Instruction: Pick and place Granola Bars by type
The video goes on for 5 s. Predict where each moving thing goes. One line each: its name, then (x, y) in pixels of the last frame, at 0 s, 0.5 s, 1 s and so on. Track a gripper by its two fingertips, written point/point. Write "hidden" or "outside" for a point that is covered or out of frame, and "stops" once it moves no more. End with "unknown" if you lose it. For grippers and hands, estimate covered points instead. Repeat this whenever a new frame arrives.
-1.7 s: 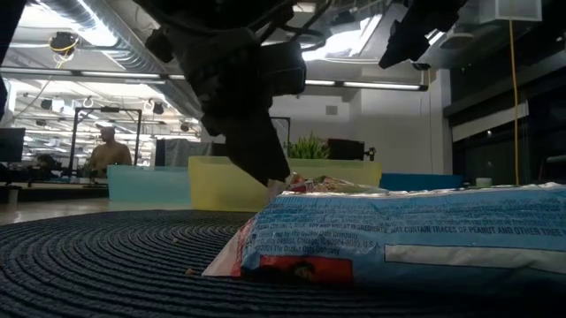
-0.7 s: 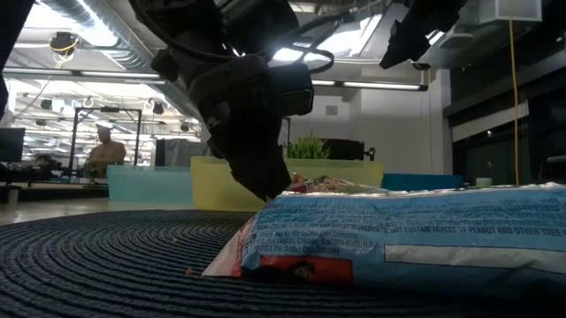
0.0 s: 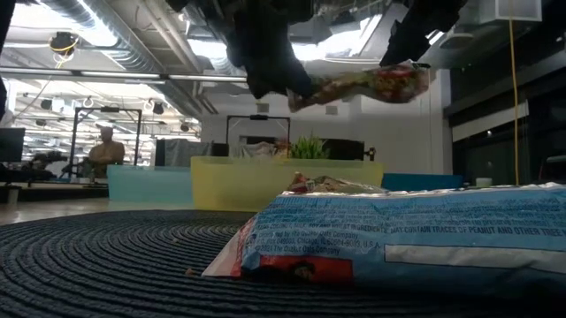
green and red granola bar: (361, 87) (325, 76) (290, 65) (251, 64) (215, 95) (212, 115) (199, 139) (187, 163) (175, 180) (166, 194) (166, 194)
robot's left gripper: (309, 99)/(309, 96) (307, 93)/(308, 90) (261, 68)/(262, 66) (229, 63)/(231, 61) (197, 91)/(199, 90) (193, 109)/(194, 108) (180, 135)/(181, 135) (167, 164)/(168, 163) (164, 168)/(166, 167) (166, 165)/(171, 163) (222, 112)/(225, 106)
robot's right gripper: (389, 54)/(381, 69) (390, 55)/(382, 70) (391, 56)/(382, 70) (380, 61)/(377, 73) stops

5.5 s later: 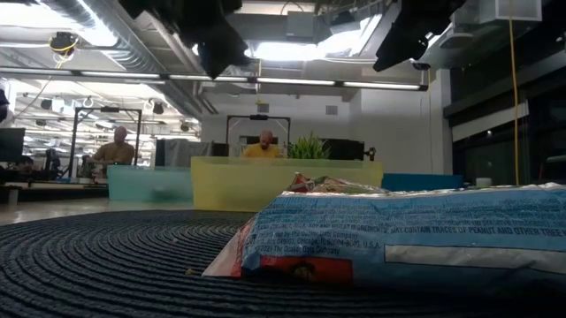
blue and red granola bar: hidden hidden hidden hidden hidden hidden hidden hidden (325, 101) (325, 100) (325, 69)
pale granola bar with red ends: (336, 187) (336, 187) (336, 187) (336, 187) (336, 187) (336, 187) (345, 186) (362, 183) (381, 180) hidden hidden
robot's left gripper: (249, 62)/(246, 51) (242, 37)/(235, 25) (295, 46)/(288, 37) (300, 105)/(287, 97) (324, 163)/(303, 163) (330, 198)/(309, 204) (329, 206)/(315, 212) (320, 204)/(316, 205) (306, 145)/(303, 145) (311, 105)/(309, 105) (310, 81)/(308, 79)

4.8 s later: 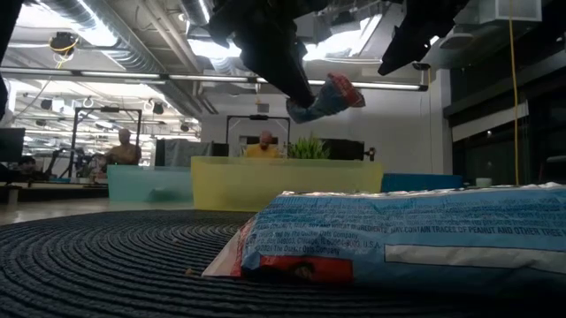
blue and red granola bar: (325, 99) (325, 25) (295, 37) (248, 53) (201, 69) (190, 104) (180, 139) (177, 156) (175, 174) (173, 192) (173, 192)
robot's left gripper: (311, 105)/(309, 104) (311, 31)/(311, 29) (274, 47)/(275, 46) (229, 44)/(231, 43) (189, 66)/(191, 67) (174, 102)/(176, 102) (167, 133)/(169, 133) (166, 153)/(168, 153) (163, 162)/(166, 162) (161, 162)/(168, 162) (188, 161)/(195, 158)

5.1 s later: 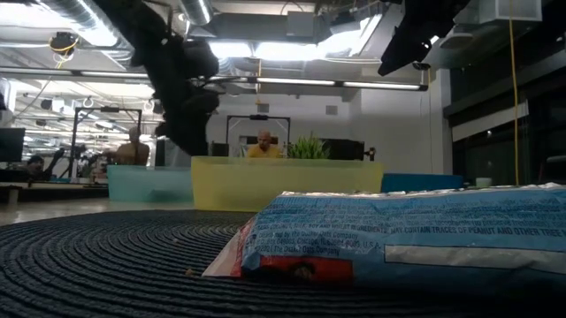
pale granola bar with red ends: hidden hidden hidden hidden hidden hidden hidden hidden hidden (362, 192) (360, 150)
robot's left gripper: (199, 159)/(205, 156) (259, 112)/(260, 102) (254, 74)/(255, 60) (251, 61)/(253, 46) (249, 59)/(253, 43) (249, 58)/(253, 42) (252, 54)/(256, 38) stops
robot's right gripper: (382, 64)/(379, 75) (387, 60)/(382, 74) (437, 80)/(404, 88) (424, 145)/(383, 140) (357, 180)/(326, 164) (386, 213)/(350, 200) (366, 213)/(331, 197) (372, 216)/(326, 194) (357, 209)/(338, 200) (347, 203)/(345, 203) (358, 153)/(358, 153)

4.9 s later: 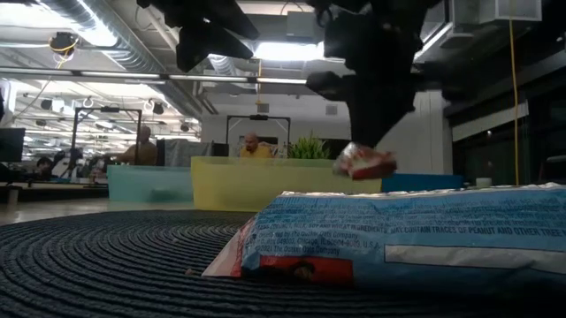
pale granola bar with red ends: (364, 163) (341, 99) (323, 71) (306, 43) (290, 20) (285, 14) (286, 11) (290, 11) (293, 10) (303, 6) hidden
robot's left gripper: (252, 54)/(256, 39) (252, 53)/(254, 39) (278, 16)/outside outside (280, 9)/outside (271, 20)/(281, 7) (269, 28)/(274, 18) (274, 18)/(275, 17) (274, 20)/(274, 18) (266, 9)/(267, 7) outside
robot's right gripper: (355, 163)/(354, 163) (357, 106)/(357, 106) (342, 49)/(342, 50) (330, 42)/(330, 43) (314, 24)/(314, 25) (312, 13)/(312, 13) (308, 7)/(308, 8) outside (321, 4)/(317, 27) (363, 79)/(364, 86) (371, 49)/(372, 56)

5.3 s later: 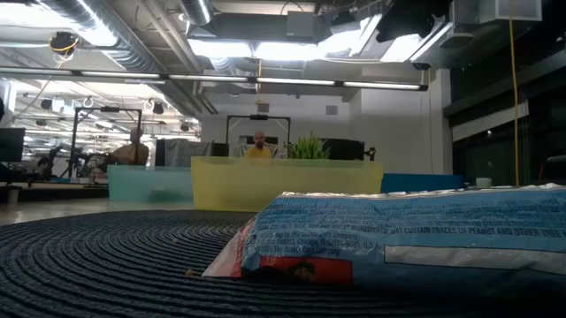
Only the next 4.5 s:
pale granola bar with red ends: hidden hidden (196, 74) (186, 132) (180, 175) (179, 189) stops
robot's left gripper: outside (177, 12)/(178, 11) (186, 68)/(187, 68) (186, 128)/(187, 128) (185, 166)/(186, 166) (188, 167)/(191, 166) (181, 138)/(189, 136) (181, 78)/(189, 69) (179, 46)/(183, 33) (179, 32)/(180, 17)
robot's right gripper: (377, 33)/(376, 43) (379, 25)/(378, 36) (379, 25)/(378, 35) (385, 32)/(384, 43) (389, 36)/(387, 46) (391, 38)/(389, 48) (404, 24)/(395, 40) (465, 5)/(430, 39) outside/(460, 37) outside/(455, 17)

